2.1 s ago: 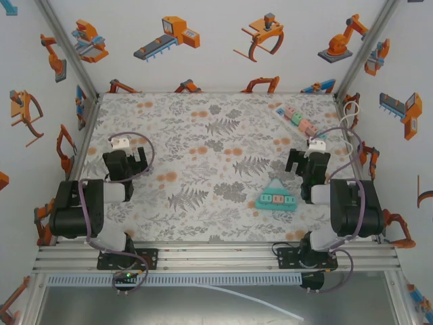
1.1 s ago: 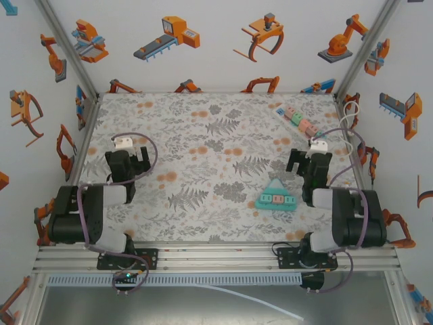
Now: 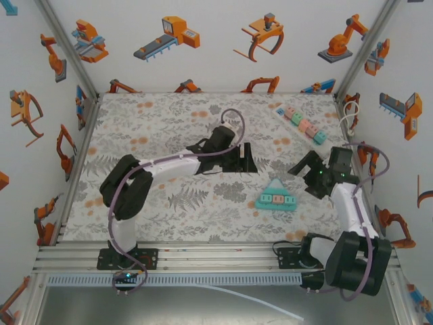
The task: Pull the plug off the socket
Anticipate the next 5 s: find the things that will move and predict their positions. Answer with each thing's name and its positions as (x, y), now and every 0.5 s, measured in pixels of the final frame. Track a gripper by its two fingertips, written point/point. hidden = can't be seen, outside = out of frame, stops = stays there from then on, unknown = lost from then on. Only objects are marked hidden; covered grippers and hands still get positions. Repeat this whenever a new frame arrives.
teal triangular socket: (276, 196) (261, 196) (244, 196) (223, 193) (217, 192) stops
teal cube plug: (290, 200) (274, 200) (257, 200) (236, 195) (229, 194) (229, 195) (229, 195) (229, 195) (229, 196) (229, 195) (230, 191)
pink cube plug: (278, 199) (263, 199) (245, 200) (224, 196) (217, 195) stops
teal cube plug: (266, 198) (251, 199) (233, 200) (212, 197) (205, 196) stops
robot's left gripper: (243, 160)/(256, 160) (259, 178)/(270, 178) (236, 184)/(244, 184) (209, 182)/(218, 181) (203, 180)/(213, 178) (200, 175)/(212, 175) (203, 169)/(215, 172) (206, 173)/(218, 176) (210, 177)/(221, 180) stops
robot's right gripper: (298, 163)/(312, 180) (285, 184)/(293, 194) (259, 184)/(267, 191) (229, 177)/(238, 181) (224, 176)/(234, 180) (233, 153)/(248, 152) (227, 194)/(230, 177) (219, 199)/(219, 189) (219, 198)/(218, 191) (219, 198)/(219, 190) (218, 191)/(218, 183)

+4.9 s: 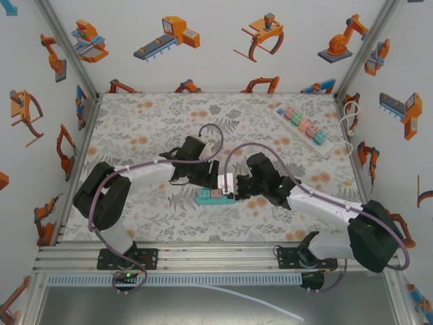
teal cube plug: (231, 194) (229, 182) (235, 198) (239, 208) stops
robot's left gripper: (209, 175)/(220, 178) (208, 166)/(220, 169) (209, 163)/(222, 180) (205, 201)/(208, 230) (207, 195)/(210, 224) (204, 190)/(209, 218) (200, 178)/(211, 204) (183, 149)/(203, 157) (197, 158)/(213, 162) (203, 166)/(214, 168) (205, 177)/(215, 179)
robot's right gripper: (219, 193)/(219, 185) (222, 173)/(227, 169) (242, 188)/(246, 190) (243, 196)/(247, 199) (237, 198)/(244, 203) (243, 196)/(252, 202) (247, 177)/(262, 174) (224, 193)/(228, 175) (212, 202)/(211, 187) (208, 199)/(207, 190) (208, 199)/(207, 190)

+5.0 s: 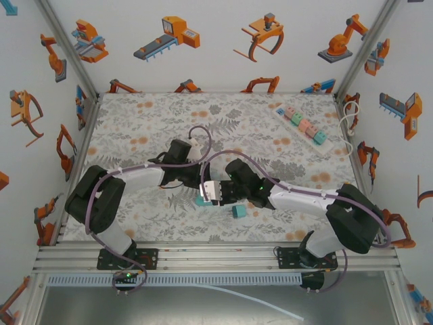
pink cube plug: hidden hidden hidden hidden hidden hidden hidden (230, 174) (234, 187) (219, 210) (217, 214)
robot's left gripper: (206, 177)/(215, 179) (209, 176)/(217, 179) (210, 175)/(218, 178) (210, 175)/(218, 178) (210, 175)/(218, 178) (211, 175)/(219, 178) (212, 174)/(220, 177) (210, 171)/(219, 174) (201, 154)/(211, 159) (197, 177)/(202, 200) (196, 183)/(200, 209)
robot's right gripper: (208, 199)/(207, 190) (208, 198)/(208, 190) (209, 195)/(209, 187) (208, 199)/(209, 184) (208, 198)/(208, 191) (209, 197)/(209, 190) (210, 197)/(210, 189) (212, 183)/(215, 176) (237, 171)/(243, 171) (221, 198)/(226, 199) (218, 203)/(223, 204)

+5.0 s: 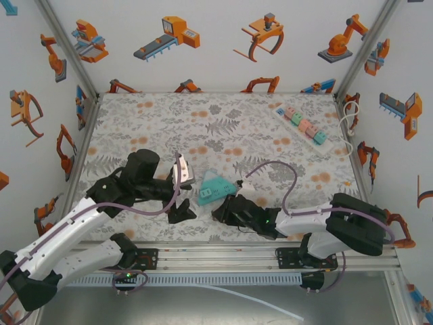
pink cube plug: (217, 215) (224, 216) (227, 216) (230, 216) stops
robot's left gripper: (196, 183)/(200, 209) (195, 180)/(201, 206) (195, 178)/(202, 204) (193, 170)/(204, 194) (179, 154)/(200, 162) (173, 159)/(192, 159) (176, 164)/(195, 163) (195, 166)/(210, 165) (202, 173)/(212, 172) stops
robot's right gripper: (218, 203)/(223, 204) (223, 203)/(231, 205) (235, 204)/(244, 206) (246, 197)/(255, 198) (229, 198)/(236, 184) (203, 198)/(202, 184) (194, 197)/(193, 190) stops

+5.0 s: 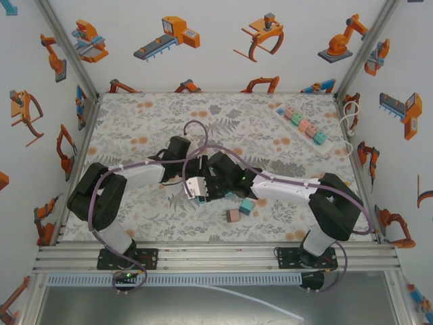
teal cube plug: hidden hidden hidden hidden hidden hidden hidden (229, 165) (250, 167) (229, 193) (217, 207)
robot's left gripper: (203, 172)/(213, 173) (203, 172)/(212, 172) (203, 170)/(211, 170) (198, 178)/(207, 179) (201, 180)/(209, 180) (203, 180)/(209, 180) (201, 179)/(208, 178) (194, 176)/(204, 175) (197, 160)/(209, 166) (188, 171)/(198, 198) (179, 178)/(188, 205)
robot's right gripper: (195, 197)/(194, 189) (195, 197)/(194, 189) (196, 198)/(195, 190) (195, 200)/(194, 192) (195, 199)/(194, 191) (196, 199)/(195, 191) (195, 193)/(194, 184) (206, 172)/(208, 164) (255, 146)/(259, 145) (237, 182)/(241, 183) (216, 198)/(221, 199)

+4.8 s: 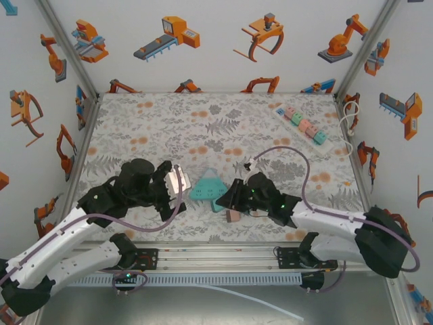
teal cube plug: (218, 204) (215, 210) (212, 215) stops
white power strip with plugs: (303, 129) (303, 129) (303, 129) (303, 129) (303, 129) (303, 129) (303, 129) (303, 129) (297, 130) (265, 136) (231, 147)
robot's left gripper: (182, 176)/(191, 204) (178, 177)/(187, 205) (178, 176)/(187, 204) (177, 175)/(187, 203) (178, 175)/(188, 202) (176, 171)/(187, 198) (179, 168)/(189, 195) (180, 166)/(190, 191) (180, 166)/(190, 191) (179, 165)/(189, 191) (175, 164)/(188, 186)
robot's right gripper: (221, 190)/(226, 191) (212, 201)/(217, 203) (212, 203)/(219, 205) (219, 196)/(228, 197) (249, 141)/(272, 139) (277, 109)/(299, 100) (293, 119)/(312, 111) (291, 119)/(309, 112) (289, 124)/(302, 118) (259, 131)/(267, 122) (222, 148)/(225, 136)

